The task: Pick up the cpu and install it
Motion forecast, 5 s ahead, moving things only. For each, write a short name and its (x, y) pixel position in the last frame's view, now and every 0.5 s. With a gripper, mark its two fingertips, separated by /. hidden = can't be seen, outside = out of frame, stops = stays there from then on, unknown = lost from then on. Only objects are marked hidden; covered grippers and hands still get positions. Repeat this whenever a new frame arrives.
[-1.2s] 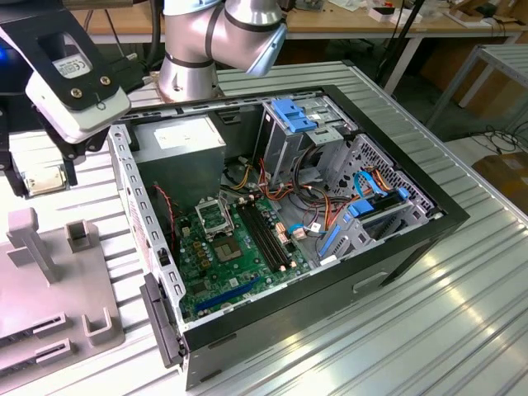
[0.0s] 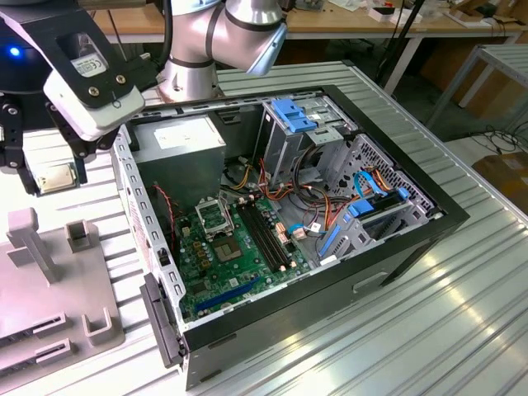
square silver CPU chip: (56, 178) (60, 178) (64, 177) (68, 176) (74, 175) (82, 174) (89, 173) (97, 172) (105, 171) (114, 169) (124, 168)
gripper: (78, 177)/(35, 185) (82, 176)/(39, 184) (85, 176)/(43, 183) (91, 175)/(48, 182) (95, 174)/(54, 181) (105, 172)/(64, 179) (112, 171)/(72, 178) (116, 171)/(76, 178) (125, 170)/(87, 177) (133, 169)/(95, 175) (143, 167)/(107, 173)

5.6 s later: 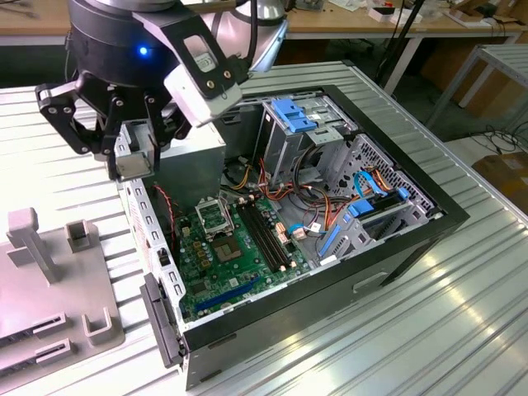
square silver CPU chip: (134, 166) (142, 164) (150, 163) (158, 163) (169, 163) (180, 164) (193, 164) (206, 163) (219, 163) stops
gripper: (151, 165)/(115, 172) (158, 164)/(123, 171) (167, 163)/(133, 169) (175, 161)/(141, 168) (186, 161)/(154, 167) (195, 164)/(163, 170) (208, 164)/(177, 170) (225, 162)/(195, 168) (230, 162)/(202, 167) stops

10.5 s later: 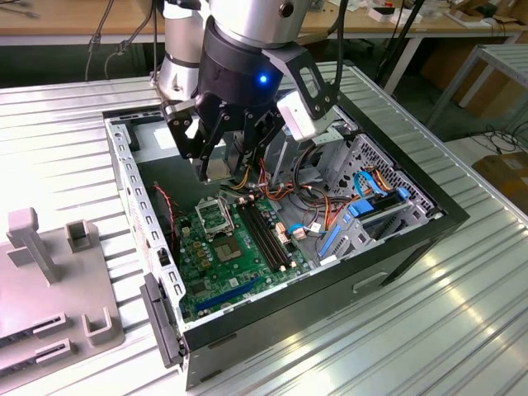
square silver CPU chip: (218, 170) (218, 170) (219, 170) (225, 170) (233, 174) (238, 179) (242, 183) (240, 189) (239, 194) (238, 199) (237, 205)
gripper: (230, 170)/(201, 175) (230, 170)/(201, 175) (230, 170)/(202, 175) (241, 171)/(213, 176) (244, 175)/(218, 181) (250, 178)/(226, 185) (251, 183)/(227, 189) (250, 188)/(226, 194) (248, 194)/(225, 200) (247, 199)/(224, 205) (246, 205)/(223, 210)

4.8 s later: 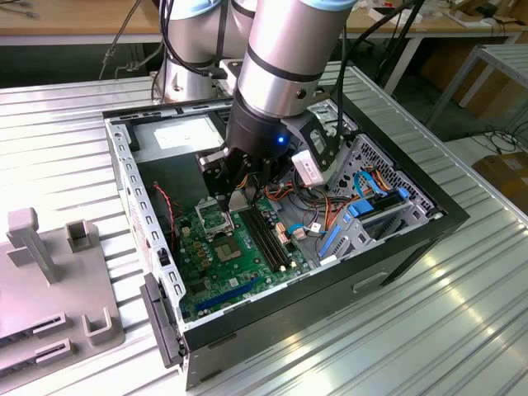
square silver CPU chip: (237, 201) (236, 208) (236, 215) (233, 224) (233, 225) (233, 225) (233, 225) (233, 229) (233, 233) (233, 238) (232, 242)
gripper: (247, 203)/(223, 208) (246, 208)/(223, 214) (245, 215)/(223, 220) (243, 223)/(221, 229) (242, 224)/(220, 230) (242, 224)/(220, 230) (242, 224)/(220, 230) (241, 228)/(219, 234) (241, 232)/(220, 238) (241, 239)/(220, 245) (241, 240)/(220, 247)

